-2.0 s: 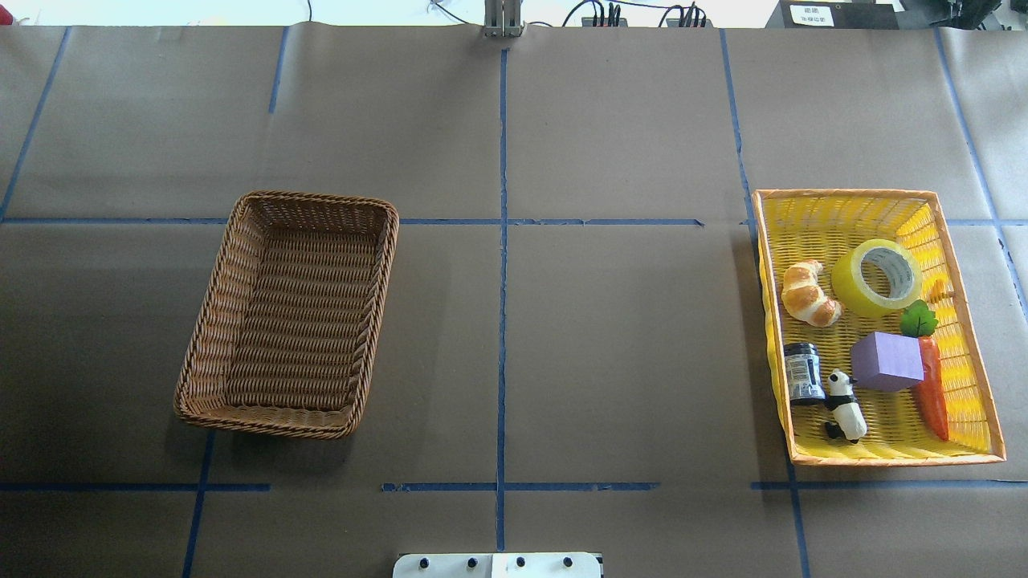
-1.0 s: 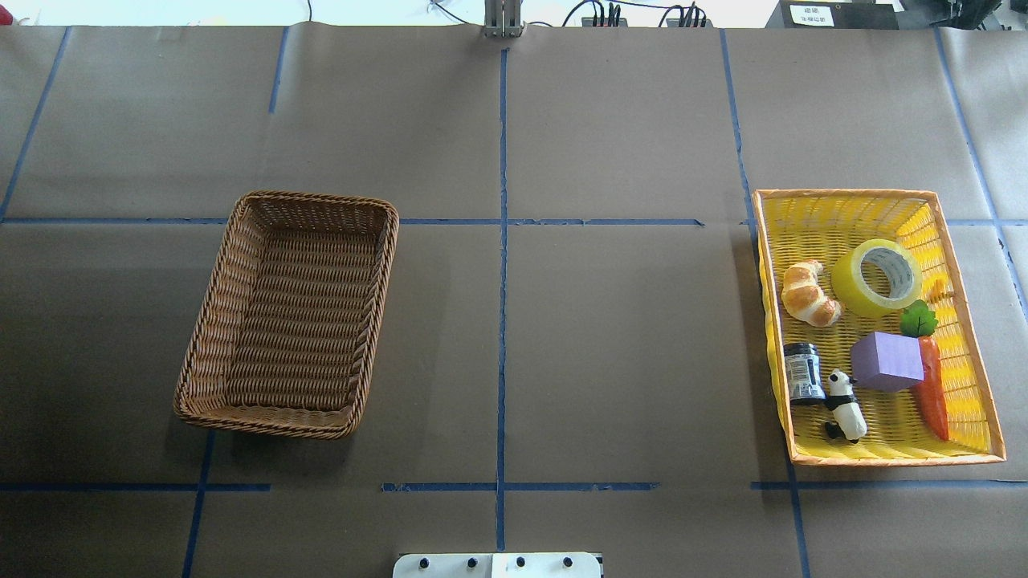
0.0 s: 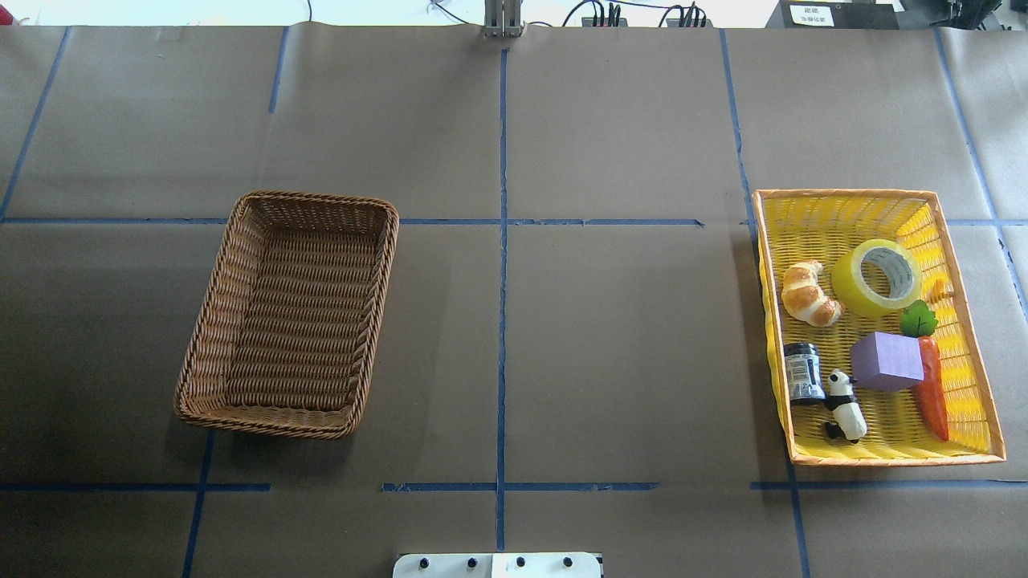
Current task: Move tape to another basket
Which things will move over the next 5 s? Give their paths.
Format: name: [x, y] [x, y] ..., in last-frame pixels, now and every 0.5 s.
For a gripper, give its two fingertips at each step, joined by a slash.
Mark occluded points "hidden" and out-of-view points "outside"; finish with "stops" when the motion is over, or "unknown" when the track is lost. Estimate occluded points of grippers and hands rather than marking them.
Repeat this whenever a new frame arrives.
yellow tape roll: [877, 278] [877, 278] [877, 278] [877, 278] [877, 278] [877, 278] [877, 278] [877, 278] [869, 278] [872, 250] [870, 198]
robot's right gripper: outside outside [1014, 189]/outside [911, 222]/[967, 225] [880, 252]/[936, 251] [873, 264]/[928, 261] [871, 271]/[926, 268] [871, 277]/[923, 274] [878, 277]/[905, 276] [901, 251]/[912, 251] [909, 208]/[919, 208]

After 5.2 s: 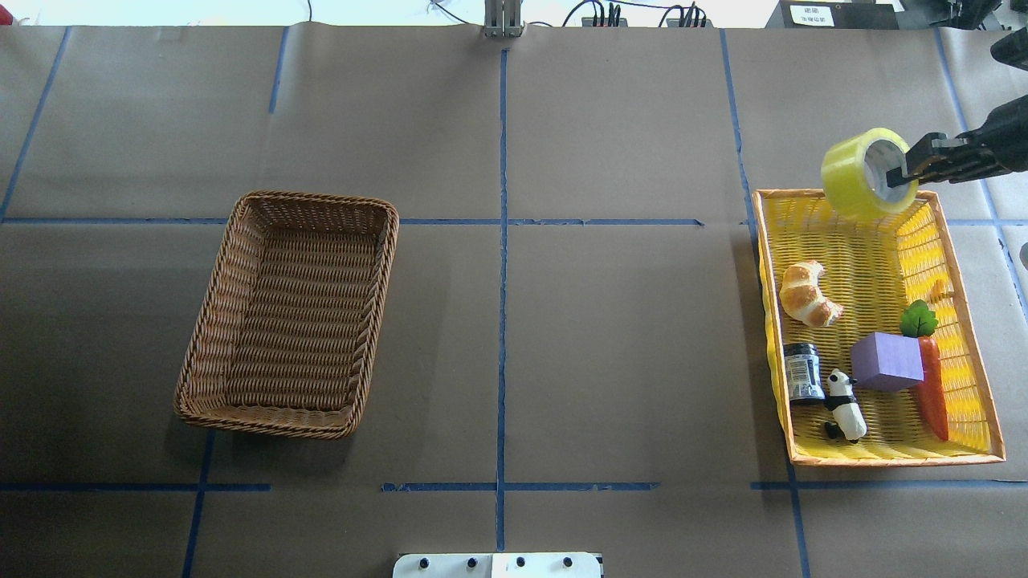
yellow tape roll: [869, 175] [729, 149] [657, 166] [592, 205] [520, 270] [491, 322] [451, 356] [425, 359] [425, 345] [430, 340] [432, 340]
robot's left gripper: outside outside outside [3, 179]/[38, 162] [121, 209]/[136, 168] [213, 236]/[217, 172] [313, 295]/[324, 234] [356, 317]/[362, 254] [345, 290]/[321, 206] [375, 318]/[340, 228] [387, 329]/[353, 234]
robot's right gripper: [881, 179]/[891, 181] [736, 163]/[746, 167] [676, 178]/[685, 183] [607, 219]/[616, 225] [533, 286]/[539, 293] [501, 339]/[505, 346] [473, 373]/[480, 377] [446, 369]/[455, 372] [449, 352]/[457, 356] stops

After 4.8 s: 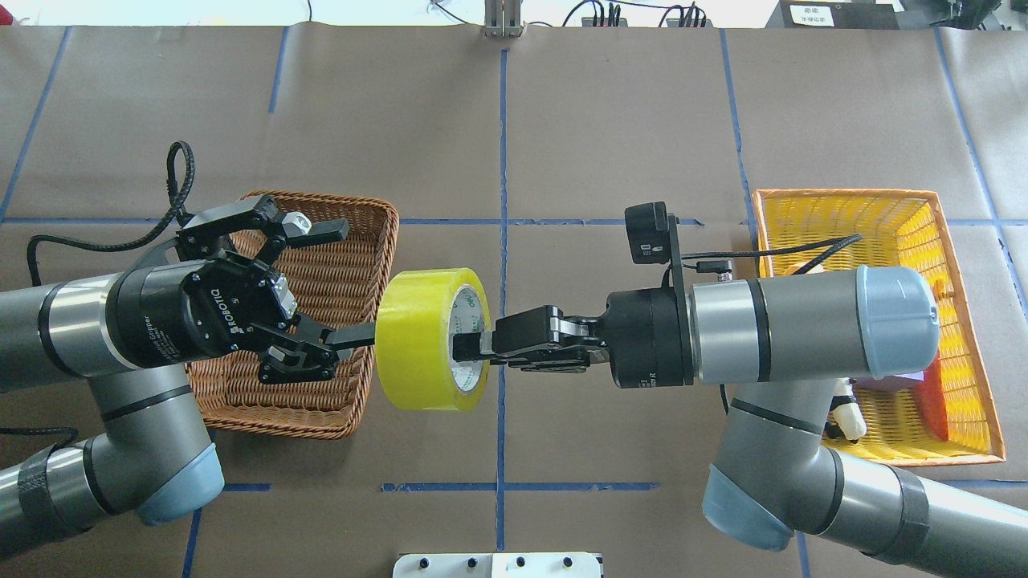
yellow tape roll: [432, 339] [433, 341] [434, 343] [433, 344] [433, 344] [432, 344] [421, 330] [403, 309] [386, 288] [353, 281] [316, 277]
robot's left gripper: [382, 327]/[348, 232] [401, 328]/[368, 232] [422, 332]/[389, 235] [436, 339]/[402, 242] [441, 331]/[414, 251] [444, 302]/[438, 282] [442, 303]/[436, 283] [418, 298]/[411, 277] [395, 252]/[392, 234] [412, 256]/[419, 244] [371, 250]/[382, 243]
robot's right gripper: [455, 348]/[463, 352] [456, 350]/[463, 354] [456, 353]/[464, 357] [457, 353]/[465, 357] [456, 354]/[465, 358] [455, 345]/[485, 365] [457, 341]/[492, 365] [475, 324]/[508, 349] [558, 245]/[589, 276] [652, 159]/[695, 187] [719, 114]/[775, 126]

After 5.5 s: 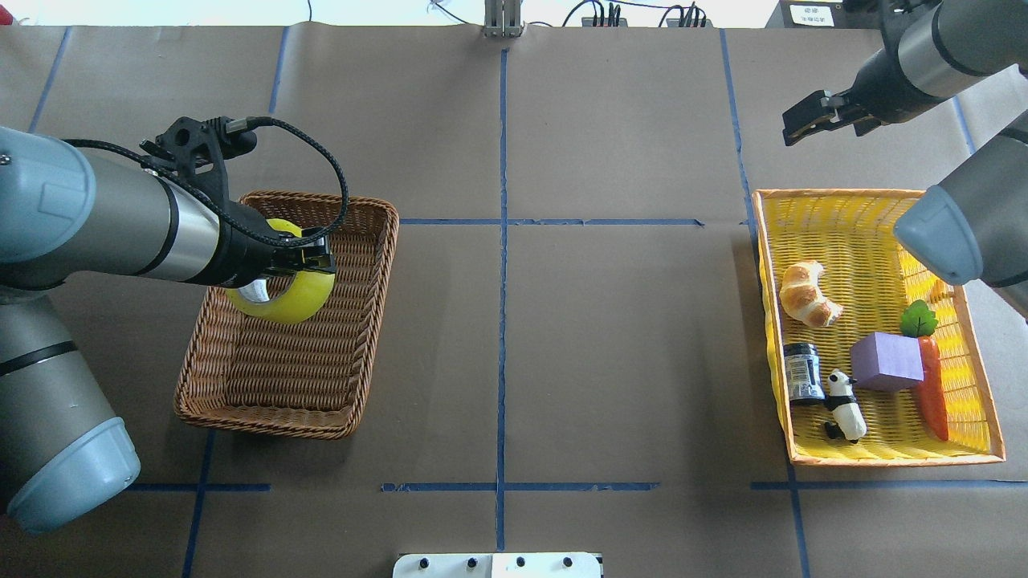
yellow tape roll: [280, 273] [284, 291] [288, 308] [291, 319] stops
robot's left gripper: [318, 265]/[332, 262] [311, 298]/[325, 296] [324, 313]/[336, 311] [320, 316]/[333, 315] [292, 315]/[346, 309] [238, 282]/[307, 280] [97, 197]/[172, 209] outside/[42, 195] outside outside outside
robot's right gripper: [788, 138]/[852, 129] [898, 133]/[958, 121] [955, 139]/[1012, 128] [962, 137]/[1019, 126] [964, 135]/[1021, 125] [973, 135]/outside outside outside outside stops

